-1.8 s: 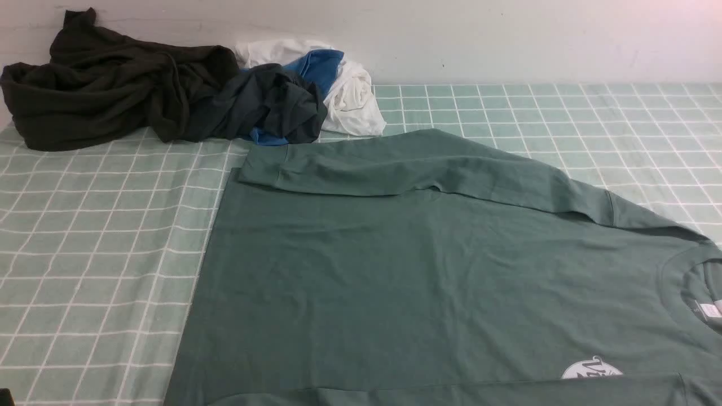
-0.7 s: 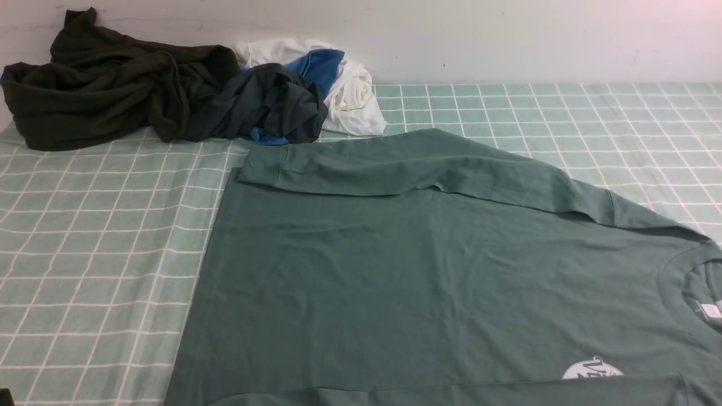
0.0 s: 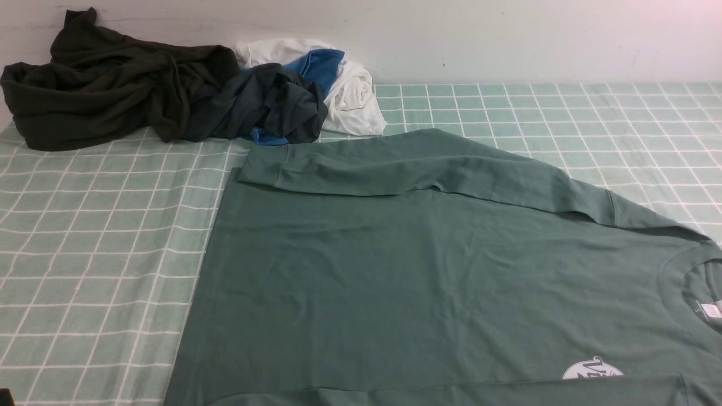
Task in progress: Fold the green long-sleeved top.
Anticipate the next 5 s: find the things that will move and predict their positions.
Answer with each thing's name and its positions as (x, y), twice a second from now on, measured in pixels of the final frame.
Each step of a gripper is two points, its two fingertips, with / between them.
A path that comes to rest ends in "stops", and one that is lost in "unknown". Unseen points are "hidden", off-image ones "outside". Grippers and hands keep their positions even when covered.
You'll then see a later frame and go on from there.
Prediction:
robot's left gripper: (7, 402)/(7, 402) (7, 402)/(8, 402) (71, 397)/(71, 397) (38, 358)/(38, 358) (28, 280)/(28, 280) (164, 382)/(181, 401) outside (233, 369)/(235, 371) (277, 194)/(279, 196) (261, 226)/(266, 230) (227, 166)/(254, 175)
robot's right gripper: outside outside outside outside (666, 253)/(666, 253) outside (651, 388)/(651, 388) (646, 379)/(646, 379) (669, 344)/(669, 344) (670, 336)/(670, 336) (652, 291)/(662, 286)

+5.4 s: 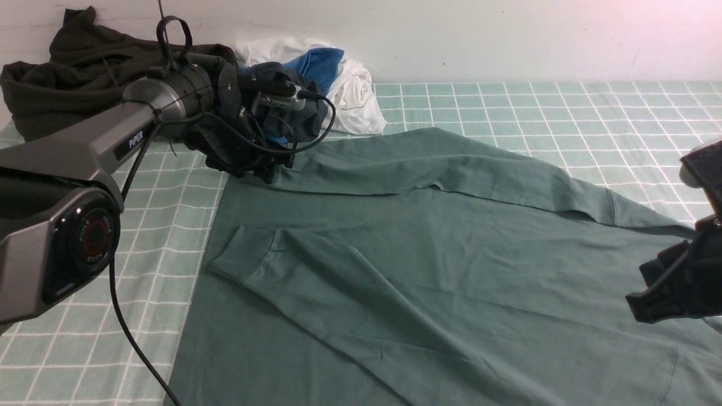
green long-sleeved top: (432, 289) (432, 289) (432, 290) (432, 296) (432, 303) (432, 303) (432, 303) (432, 303) (428, 305) (415, 310) (415, 310)
robot's left gripper: (248, 172)/(273, 178) (263, 176)/(266, 176) (255, 128)/(256, 128) (218, 202)/(219, 203) (207, 360)/(213, 364) outside outside outside outside outside outside
robot's right gripper: (651, 277)/(665, 271) (650, 275)/(664, 269) (652, 272)/(667, 266) (649, 275)/(664, 269) (643, 311)/(662, 303) outside outside outside outside outside outside

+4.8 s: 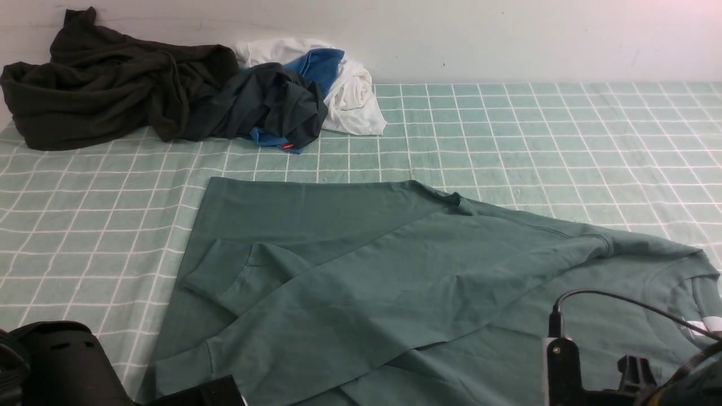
green long-sleeved top: (415, 310) (415, 310) (415, 310) (415, 310) (413, 306) (401, 274) (411, 253) stops
robot's left gripper: outside outside outside outside outside (173, 211)/(174, 212) (211, 164)/(212, 165) (195, 163)/(216, 175) (181, 150)/(205, 163) (223, 209)/(223, 209) (220, 310)/(220, 310)
robot's right gripper: outside outside outside outside (585, 394)/(585, 393) (576, 227)/(577, 225) (535, 174)/(536, 173) (501, 175)/(524, 161) (441, 197)/(465, 188) (544, 129)/(572, 123) (605, 165)/(638, 156)

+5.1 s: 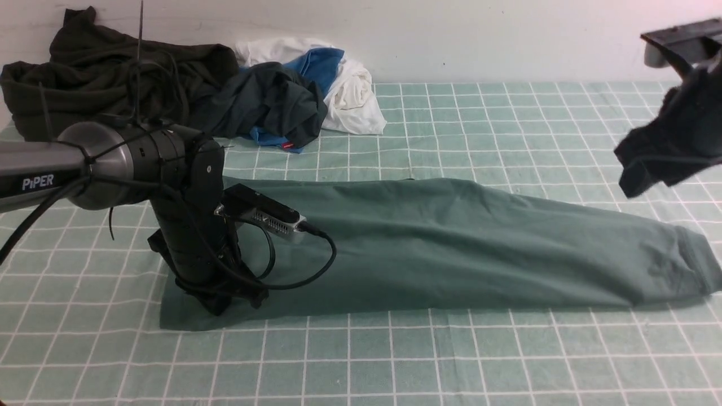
green long-sleeved top: (415, 249) (415, 249) (415, 249) (426, 246) (472, 233) (400, 239) (382, 250) stops
robot's left gripper: (220, 310)/(220, 310) (219, 308)/(219, 308) (220, 308)/(220, 308) (220, 306)/(220, 306) (176, 203)/(176, 203) (81, 188)/(81, 188) (39, 260)/(39, 260) (4, 341)/(4, 341) outside outside outside
robot's right gripper: (623, 189)/(658, 180) (714, 248)/outside (676, 277)/outside (704, 266)/(710, 266) outside (353, 148)/(357, 146) (266, 196)/(289, 179) (331, 258)/(356, 238) (315, 192)/(343, 170) (448, 149)/(468, 132) (685, 200)/(686, 199)

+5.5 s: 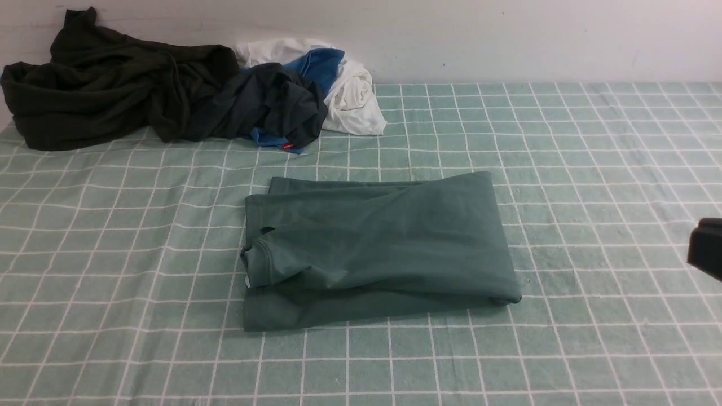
robot's left gripper: outside outside outside outside outside outside outside (18, 402)/(18, 402) stops
robot's right gripper: (695, 239)/(695, 239) outside outside outside stops

